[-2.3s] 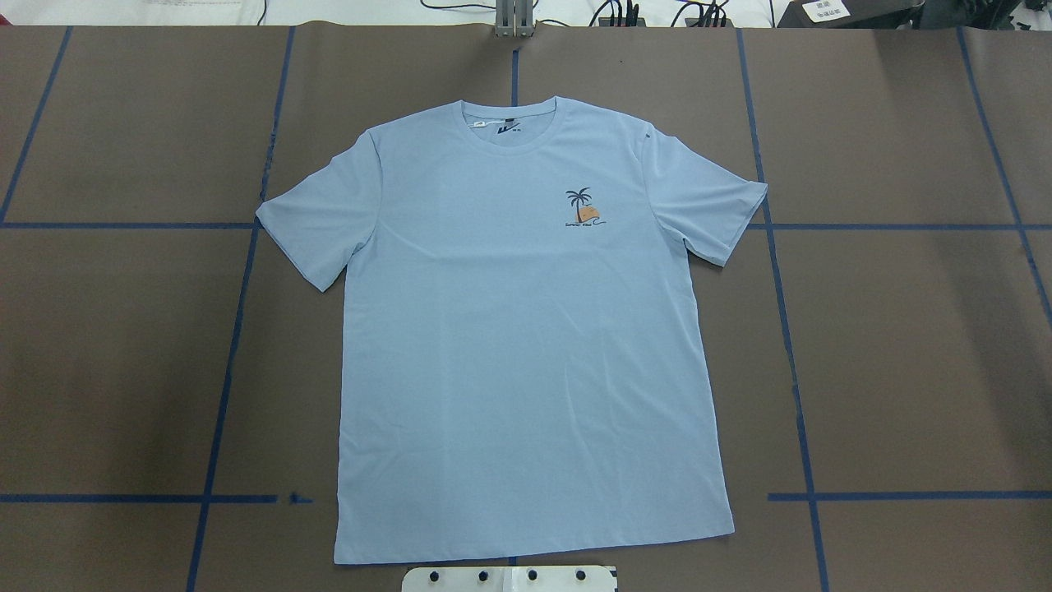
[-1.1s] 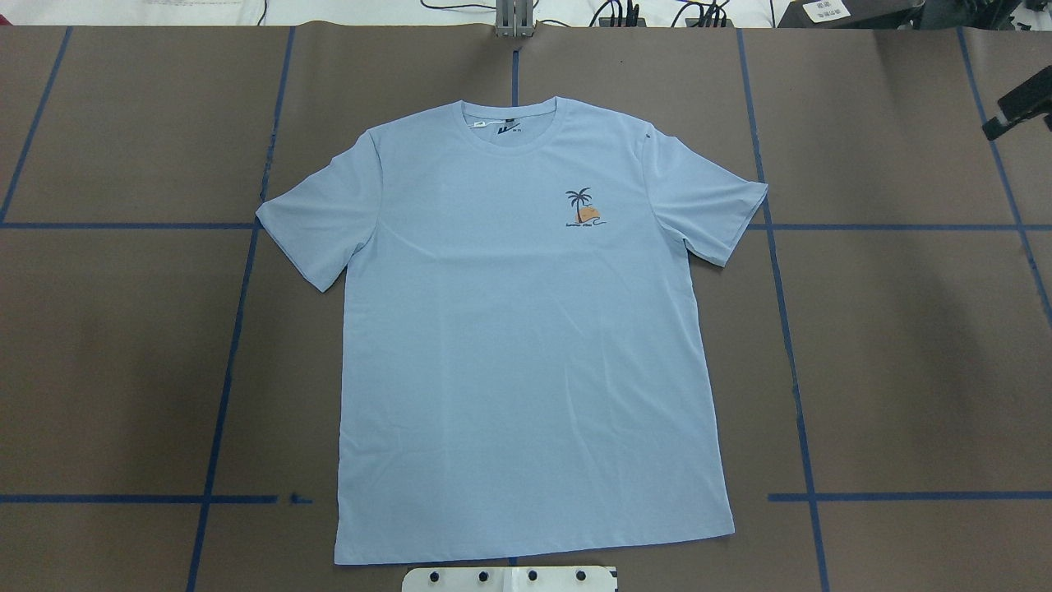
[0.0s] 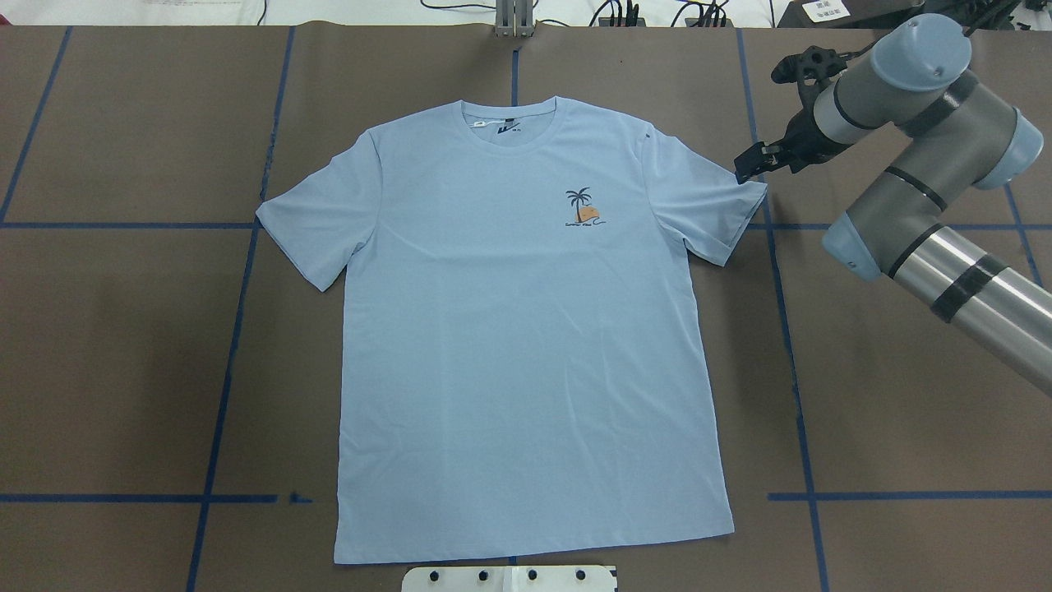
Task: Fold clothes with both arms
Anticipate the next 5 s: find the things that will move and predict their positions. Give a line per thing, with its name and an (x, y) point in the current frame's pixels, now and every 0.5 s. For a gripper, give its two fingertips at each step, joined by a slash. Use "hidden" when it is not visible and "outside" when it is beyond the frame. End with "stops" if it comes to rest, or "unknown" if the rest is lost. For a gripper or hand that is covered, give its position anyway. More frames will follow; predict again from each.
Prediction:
robot's left gripper: outside outside outside outside outside outside outside outside (25, 119)/(86, 120) (178, 161)/(235, 155) (230, 193)/(284, 184)
robot's right gripper: (741, 178)/(790, 168) (731, 191)/(779, 181) (737, 195)/(774, 188) (744, 188)/(745, 188) (696, 179)/(697, 179) (596, 166)/(597, 166) (557, 165)/(584, 161) (540, 162)/(594, 156) (561, 146)/(621, 146) (633, 141)/(696, 142) (663, 140)/(727, 141)

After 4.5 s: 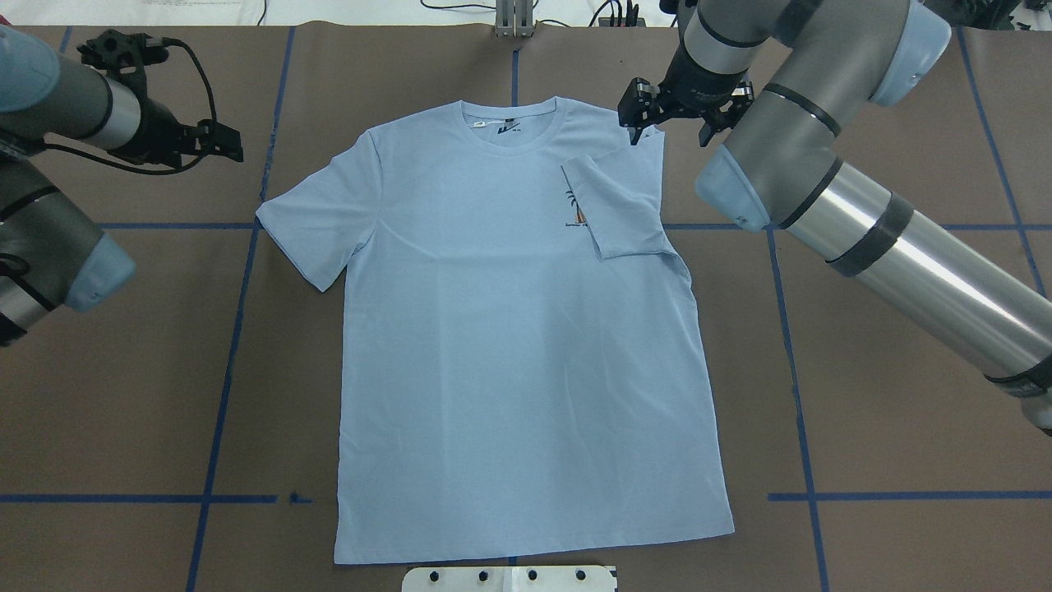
robot's left gripper: (177, 160)/(235, 155) (230, 193)/(283, 184) (238, 201)/(288, 193) (243, 202)/(288, 196) (248, 208)/(288, 202) (259, 208)/(280, 206) (272, 207)/(273, 206) (333, 196)/(334, 196) (452, 197)/(453, 197) (449, 192)/(470, 184) (405, 195)/(460, 179)
robot's right gripper: (632, 141)/(695, 142) (663, 140)/(727, 141) (664, 141)/(728, 142) (665, 142)/(729, 142) (665, 143)/(728, 144) (664, 143)/(728, 143) (665, 143)/(729, 143) (670, 146)/(734, 147) (674, 153)/(737, 154) (674, 155)/(737, 156) (675, 166)/(738, 167)

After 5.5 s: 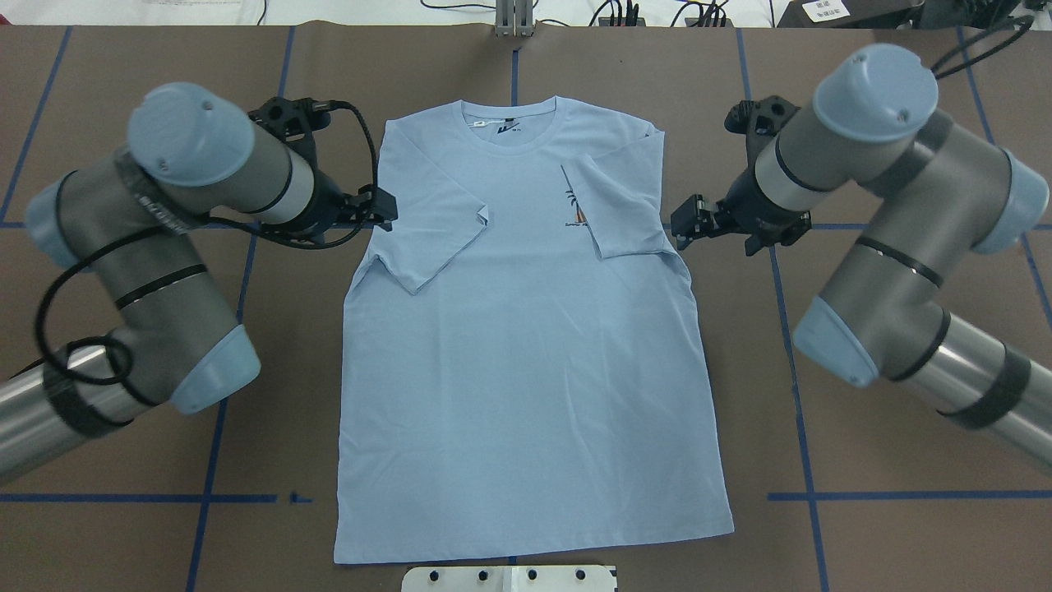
robot's left gripper: (325, 237)/(387, 225) (246, 288)/(313, 278) (242, 295)/(310, 285) (242, 295)/(310, 285) (241, 295)/(309, 285) (241, 295)/(309, 286) (241, 307)/(309, 296) (289, 437)/(355, 414) (310, 554)/(376, 524) (305, 574)/(369, 545) (305, 573)/(367, 545)
robot's right gripper: (682, 246)/(745, 251) (700, 385)/(763, 391) (687, 475)/(751, 481) (691, 508)/(754, 512) (699, 519)/(742, 522) (718, 522)/(720, 522) (711, 515)/(712, 515) (708, 497)/(709, 497) (703, 491)/(705, 491) stops

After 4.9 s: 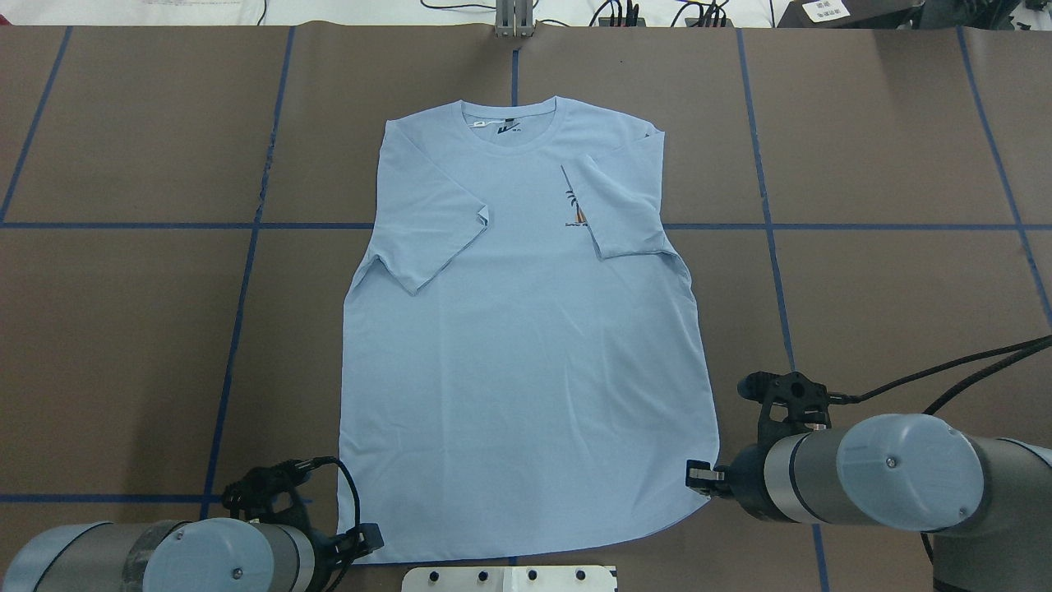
light blue T-shirt: (524, 335) (524, 335) (524, 335) (524, 335) (524, 335) (524, 335) (523, 338) (523, 347) (527, 362) (531, 376) (531, 328)
robot's left gripper: (305, 573)/(367, 545) (305, 572)/(366, 544) (311, 567)/(369, 540) (316, 563)/(374, 537) (320, 560)/(371, 537) (344, 550)/(353, 546) (341, 551)/(343, 550) (337, 566)/(338, 565) outside (332, 565)/(334, 565) (323, 423)/(325, 423)
robot's right gripper: (703, 486)/(705, 486) (704, 483)/(706, 483) (706, 479)/(708, 479) (707, 479)/(709, 479) (707, 478)/(709, 478) (708, 477)/(709, 477) (711, 475)/(712, 475) (732, 516)/(734, 516) (765, 590)/(767, 590) (751, 526)/(752, 526) (735, 385)/(736, 386)

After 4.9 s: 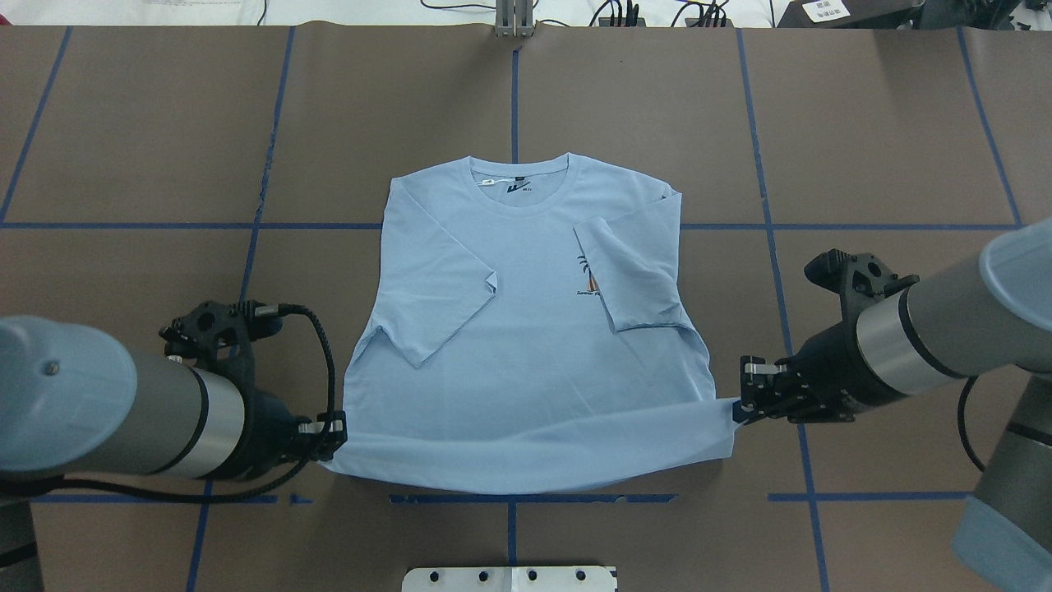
light blue T-shirt: (531, 332) (532, 309) (527, 290) (525, 279) (522, 267) stops
robot's left gripper: (327, 450)/(328, 450) (332, 337)/(333, 337) (339, 247)/(340, 247) (340, 190)/(341, 190) (339, 183)/(340, 182) (350, 176)/(351, 175) (355, 173)/(357, 172) (335, 176)/(370, 165) (318, 172)/(376, 152) stops
robot's right gripper: (736, 413)/(738, 414) (710, 281)/(711, 282) (691, 207)/(693, 208) (682, 157)/(684, 158) (681, 145)/(682, 146) (672, 143)/(673, 144) (667, 153)/(669, 154) (647, 152)/(690, 172) (658, 237)/(711, 255) (672, 315)/(728, 327) (672, 330)/(722, 340)

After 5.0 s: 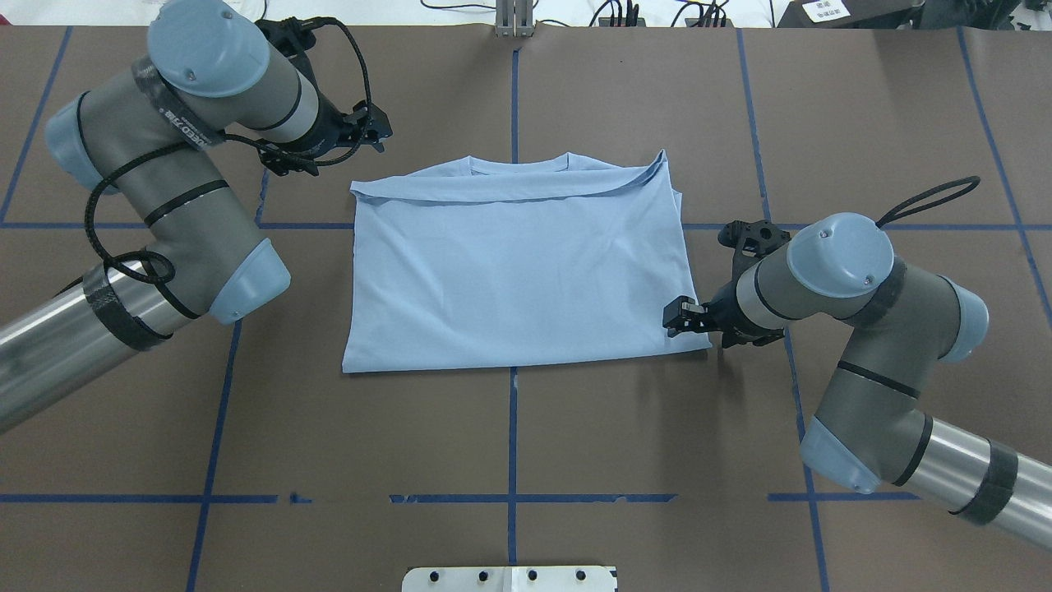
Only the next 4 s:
light blue T-shirt: (523, 268) (523, 268) (543, 290) (615, 382) (639, 424) stops
robot's left gripper: (317, 168)/(377, 147) (314, 171)/(373, 151) (311, 174)/(371, 154) (317, 184)/(376, 161) (329, 199)/(388, 174) (362, 299)/(420, 268) (397, 413)/(448, 373) (399, 438)/(445, 399) (400, 438)/(442, 402)
robot's right gripper: (672, 331)/(721, 340) (688, 337)/(700, 339) (715, 383)/(716, 383) (756, 550)/(757, 550) outside (695, 506)/(760, 510) (676, 369)/(738, 385) (669, 352)/(730, 368) (669, 350)/(730, 367)

